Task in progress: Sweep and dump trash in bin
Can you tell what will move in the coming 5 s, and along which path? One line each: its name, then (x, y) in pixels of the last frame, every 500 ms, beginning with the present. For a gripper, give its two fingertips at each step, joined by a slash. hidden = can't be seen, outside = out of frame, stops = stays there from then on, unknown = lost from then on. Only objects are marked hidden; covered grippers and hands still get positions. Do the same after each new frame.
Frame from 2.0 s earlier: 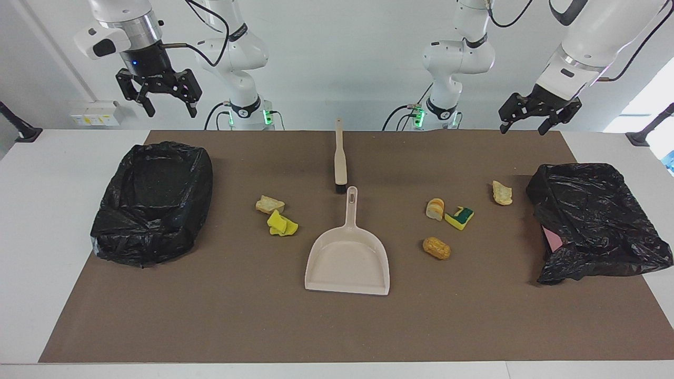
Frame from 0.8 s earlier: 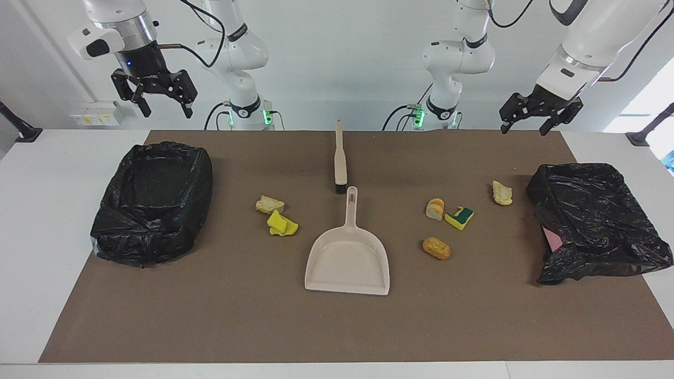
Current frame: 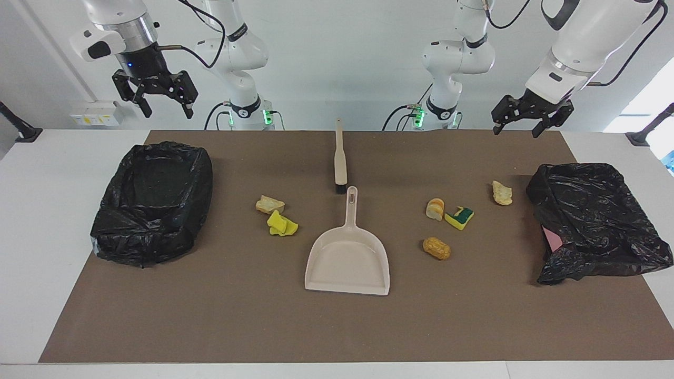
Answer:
beige hand brush: (340, 164) (340, 164) (340, 164) (340, 164) (340, 164) (340, 164) (345, 163) (353, 160) (404, 174) (465, 184) (502, 177)
robot's left gripper: (497, 133)/(533, 135) (454, 143)/(487, 150) (408, 139)/(439, 146) (365, 136)/(392, 142) (336, 137)/(361, 142) (325, 139)/(348, 142) (333, 145)/(342, 146) (349, 140)/(356, 140) (393, 149)/(400, 148) (446, 164)/(454, 161) (481, 158)/(488, 154)
robot's right gripper: (151, 115)/(189, 116) (152, 116)/(189, 117) (152, 115)/(190, 117) (153, 116)/(190, 117) (153, 115)/(190, 117) (154, 115)/(191, 116) (152, 114)/(189, 116) (150, 114)/(187, 116) (188, 124)/(224, 126) (264, 166)/(298, 170) (326, 204)/(356, 208)

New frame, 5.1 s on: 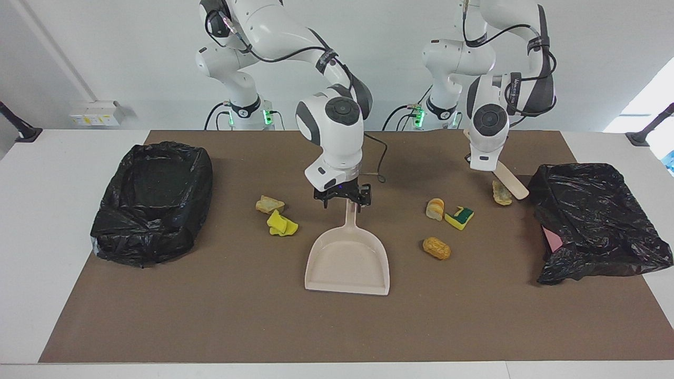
beige hand brush: (506, 176) (503, 174) (491, 189) (470, 197) (462, 203) (463, 210) (462, 214) (435, 208) (413, 202) (445, 218) (470, 244)
beige dustpan: (348, 257) (348, 257) (349, 257) (358, 257) (351, 230) (359, 209) (377, 200) (381, 201) stops
green and yellow sponge: (459, 218) (459, 218) (457, 219) (439, 224) (426, 222) (420, 220) (416, 221) (400, 220) (373, 214) stops
orange-crusted bread piece: (435, 208) (435, 208) (435, 209) (433, 210) (431, 210) (430, 210) (429, 209) (413, 205) (385, 199) stops
pale yellow bread piece: (501, 193) (500, 194) (485, 205) (460, 213) (449, 219) (443, 222) (440, 223) (420, 219) (391, 212) (391, 220) (392, 221)
robot's left gripper: (482, 157)/(489, 152) (483, 159)/(490, 154) (473, 172)/(480, 169) (454, 178)/(461, 177) (442, 183)/(449, 182) (446, 190)/(453, 189) (456, 192)/(464, 192) (420, 186)/(427, 187) (407, 175)/(415, 177) (447, 190)/(456, 192) (473, 221)/(482, 224)
robot's right gripper: (328, 207)/(359, 211) (341, 208)/(369, 210) (346, 209)/(360, 210) (341, 211)/(351, 209) (303, 196)/(309, 189) (314, 197)/(316, 189) (334, 188)/(336, 180) (338, 188)/(341, 181) stops

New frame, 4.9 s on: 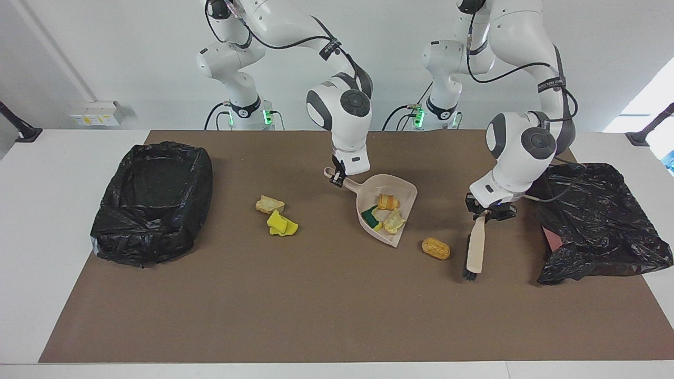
beige hand brush: (475, 246) (448, 234) (409, 201) (440, 206) (446, 209) (437, 205) (404, 188) (372, 172) stops
beige dustpan: (382, 205) (382, 205) (382, 205) (382, 205) (374, 210) (348, 212) (267, 200) (167, 180) (127, 167) (124, 158) (116, 156)
green and yellow sponge: (372, 218) (372, 218) (368, 213) (369, 213) (360, 217) (330, 218) (248, 208) (148, 190) (112, 178) (121, 172) (118, 171)
orange-crusted bread piece: (388, 202) (388, 202) (378, 192) (380, 193) (373, 196) (349, 197) (274, 184) (176, 165) (137, 156) (162, 160) (161, 162)
pale yellow bread piece: (392, 221) (392, 221) (372, 205) (380, 209) (372, 214) (343, 216) (263, 205) (165, 186) (136, 176) (153, 173) (169, 171)
golden bread roll: (436, 248) (425, 240) (387, 206) (396, 209) (389, 214) (363, 217) (284, 205) (186, 182) (158, 174) (179, 175) (183, 175)
robot's left gripper: (475, 219)/(484, 222) (456, 212)/(464, 216) (426, 182)/(432, 187) (451, 185)/(457, 190) (452, 186)/(460, 188) (428, 181)/(435, 181) (382, 163)/(389, 163) (361, 151)/(368, 151) (359, 157)/(379, 155) (386, 179)/(413, 175) (437, 184)/(467, 183)
robot's right gripper: (339, 186)/(343, 179) (339, 186)/(343, 179) (339, 185)/(343, 179) (339, 185)/(343, 179) (336, 187)/(340, 180) (299, 184)/(306, 177) (218, 169)/(227, 162) (117, 153)/(126, 146) (62, 140)/(70, 132) (66, 137)/(70, 129) (57, 135)/(60, 125)

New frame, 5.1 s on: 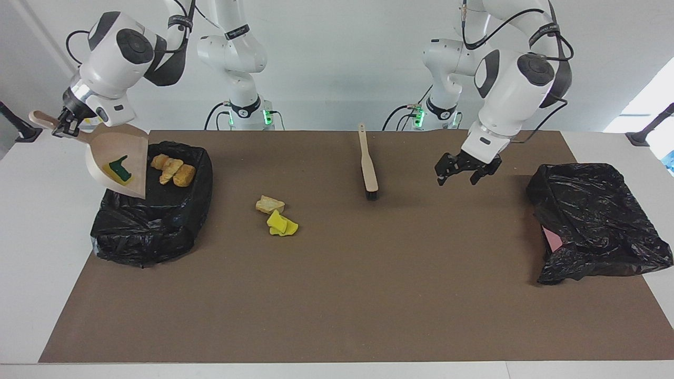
beige dustpan: (115, 156) (118, 149) (121, 146) (127, 138) (120, 133) (138, 129) (195, 143) (265, 172) (339, 214) (378, 261) (380, 269)
green and yellow sponge: (118, 171) (137, 168) (140, 171) (150, 163) (152, 169) (150, 176) stops
robot's left gripper: (442, 183)/(472, 183) (494, 177)/(524, 177) (532, 167)/(562, 167) (524, 159)/(557, 158) (515, 154)/(550, 154) stops
robot's right gripper: (58, 134)/(60, 125) (70, 127)/(71, 117) (77, 118)/(80, 109) (92, 111)/(93, 102) (81, 110)/(83, 101) (76, 80)/(82, 74) (152, 90)/(162, 87) (242, 122)/(253, 120) (325, 162)/(335, 161) (367, 211)/(377, 210) (367, 220)/(377, 219)

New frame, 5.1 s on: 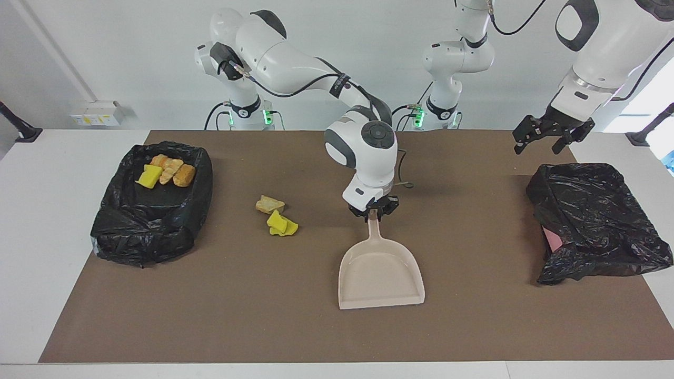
beige hand brush: hidden (368, 169) (368, 169) (368, 169) (368, 169) (366, 169) (357, 172) (287, 175) (237, 191) (249, 201) (263, 204)
beige dustpan: (380, 270) (380, 270) (380, 270) (380, 270) (380, 270) (380, 270) (380, 270) (380, 270) (380, 271) (381, 266) (385, 245)
tan bread chunk: (270, 204) (270, 204) (270, 204) (270, 204) (270, 204) (270, 204) (270, 204) (270, 204) (270, 204) (273, 203) (284, 201)
robot's left gripper: (519, 152)/(554, 151) (519, 151)/(554, 151) (525, 144)/(560, 143) (497, 157)/(533, 159) (445, 201)/(479, 206) (419, 214)/(451, 220) (393, 212)/(424, 217) (360, 219)/(389, 221) (365, 225)/(382, 226) (384, 226)/(395, 228) (409, 205)/(418, 211)
robot's right gripper: (367, 220)/(378, 219) (356, 206)/(387, 203) (357, 151)/(385, 147) (348, 142)/(373, 138) (350, 143)/(373, 138) (358, 144)/(364, 143) (346, 144)/(353, 143) (279, 136)/(287, 136) (226, 156)/(235, 156) (247, 169)/(255, 169) (266, 172)/(274, 172)

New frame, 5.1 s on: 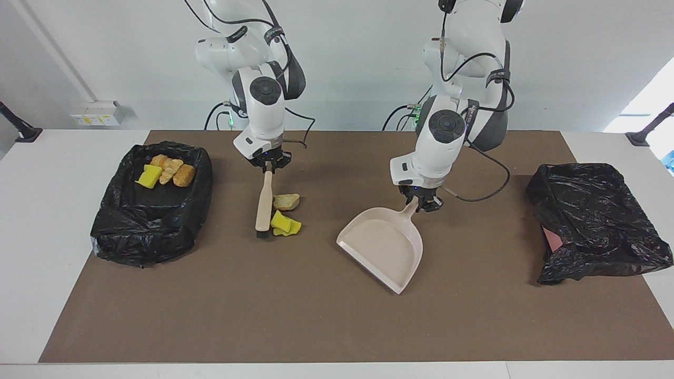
beige hand brush: (264, 204) (257, 201) (261, 199) (307, 193) (330, 175) (293, 200) (303, 215) (302, 200) (286, 175) (313, 150) (336, 156)
beige dustpan: (385, 243) (369, 218) (350, 198) (348, 197) (347, 197) (347, 197) (347, 197) (352, 201) (372, 212) (409, 219) (440, 215)
tan bread chunk: (285, 201) (285, 201) (285, 201) (328, 192) (352, 187) (347, 188) (347, 188) (353, 192) (373, 202) (407, 208) (437, 204)
crumpled yellow cloth: (285, 224) (285, 224) (285, 224) (319, 227) (321, 225) (321, 225) (328, 218) (344, 212) (364, 225) (401, 232) (433, 228)
robot's left gripper: (409, 203)/(417, 210) (398, 183)/(403, 190) (386, 182)/(388, 190) (384, 181)/(387, 188) (382, 181)/(385, 189) (382, 182)/(385, 189) (382, 182)/(385, 190) (387, 184)/(389, 192) (407, 194)/(410, 202) (451, 206)/(455, 215) (512, 196)/(516, 206)
robot's right gripper: (265, 171)/(273, 172) (242, 165)/(250, 167) (259, 168)/(266, 168) (298, 164)/(305, 163) (320, 146)/(327, 143) (275, 167)/(283, 165) (281, 188)/(288, 185) (295, 172)/(303, 169) (268, 134)/(276, 134) (313, 117)/(321, 118) (335, 131)/(343, 132)

